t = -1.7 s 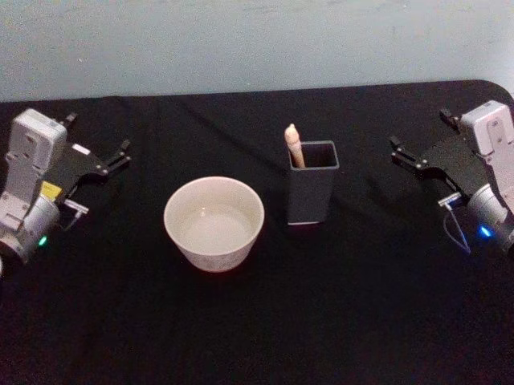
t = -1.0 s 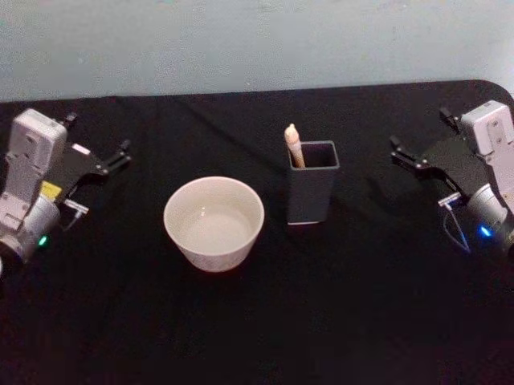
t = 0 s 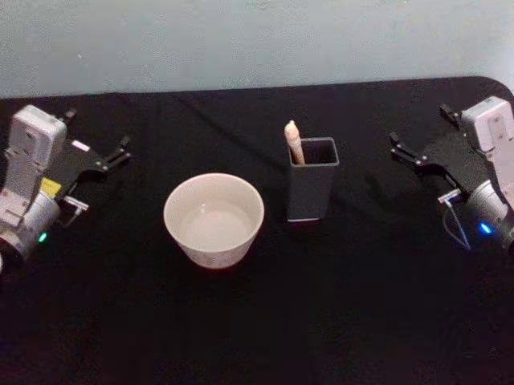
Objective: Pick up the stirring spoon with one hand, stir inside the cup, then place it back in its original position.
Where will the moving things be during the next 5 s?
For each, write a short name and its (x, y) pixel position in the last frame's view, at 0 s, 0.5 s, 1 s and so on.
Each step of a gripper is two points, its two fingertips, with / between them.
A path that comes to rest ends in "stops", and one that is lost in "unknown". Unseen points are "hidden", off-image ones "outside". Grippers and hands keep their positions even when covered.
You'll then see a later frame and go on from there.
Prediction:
robot's right gripper: (395, 135)/(443, 108) (384, 133)/(430, 106) (355, 145)/(396, 116) (313, 154)/(350, 124) (278, 143)/(315, 115) (266, 141)/(302, 113) (270, 146)/(307, 116) (272, 146)/(309, 116) (276, 142)/(303, 120) (286, 135)/(296, 127) (287, 134)/(296, 127)

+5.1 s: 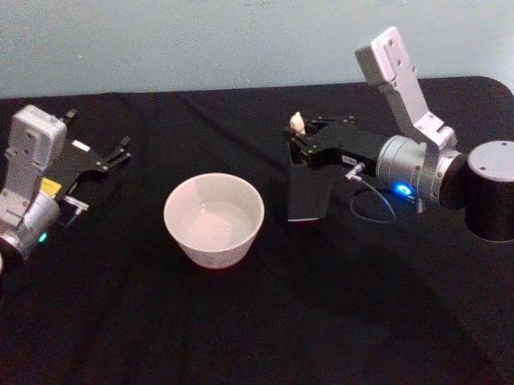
metal spoon with cream handle: (300, 158) (305, 130) (301, 95) (267, 105) (237, 133) (219, 161) (214, 172) (212, 179) (217, 179) (229, 177) (234, 189)
robot's right gripper: (288, 129)/(297, 122) (294, 96)/(304, 89) (292, 57)/(303, 49) (258, 55)/(269, 47) (223, 98)/(233, 89) (204, 129)/(214, 121) (198, 145)/(206, 137) (200, 145)/(209, 137) (205, 144)/(214, 137) (219, 144)/(228, 137) (228, 158)/(237, 150)

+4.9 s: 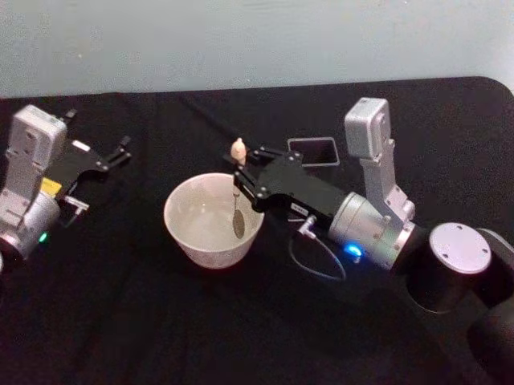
metal spoon with cream handle: (238, 188) (220, 195) (203, 201) (214, 197) (225, 192) (236, 188) (229, 202) (212, 205) (207, 189) (219, 176) (231, 178)
robot's right gripper: (228, 155)/(237, 147) (213, 174)/(222, 165) (191, 176)/(199, 166) (194, 157)/(203, 149) (210, 151)/(219, 143) (226, 155)/(235, 147) (219, 174)/(228, 165) (198, 176)/(206, 167) (191, 159)/(200, 150) (207, 145)/(216, 137) (227, 149)/(236, 142)

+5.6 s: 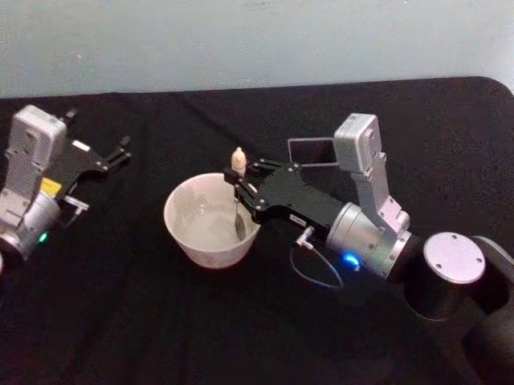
metal spoon with cream handle: (239, 193) (227, 197) (206, 203) (204, 188) (211, 170) (224, 153) (236, 136) (277, 97) (308, 90) (313, 101) (310, 115)
robot's right gripper: (229, 168)/(237, 160) (217, 171)/(225, 163) (193, 177)/(201, 168) (186, 160)/(195, 151) (199, 147)/(208, 139) (206, 140)/(215, 132) (225, 102)/(234, 94) (269, 54)/(280, 46) (304, 51)/(315, 44) (307, 64)/(318, 57) (302, 77)/(312, 71)

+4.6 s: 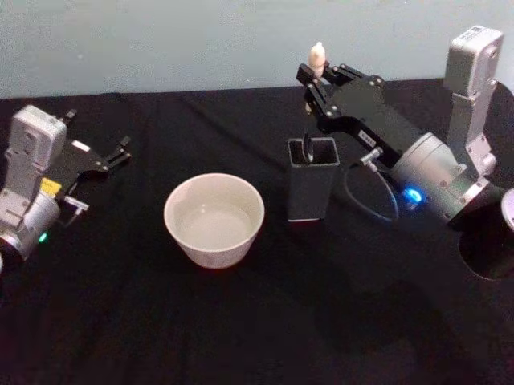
metal spoon with cream handle: (312, 103) (310, 118) (307, 134) (303, 152) (299, 164) stops
robot's right gripper: (305, 66)/(316, 60) (301, 79)/(312, 73) (303, 99)/(313, 93) (300, 117)/(310, 111) (294, 118)/(314, 106) (285, 123)/(324, 100) (309, 81)/(357, 61) (346, 101)/(394, 87) (343, 132)/(388, 117) stops

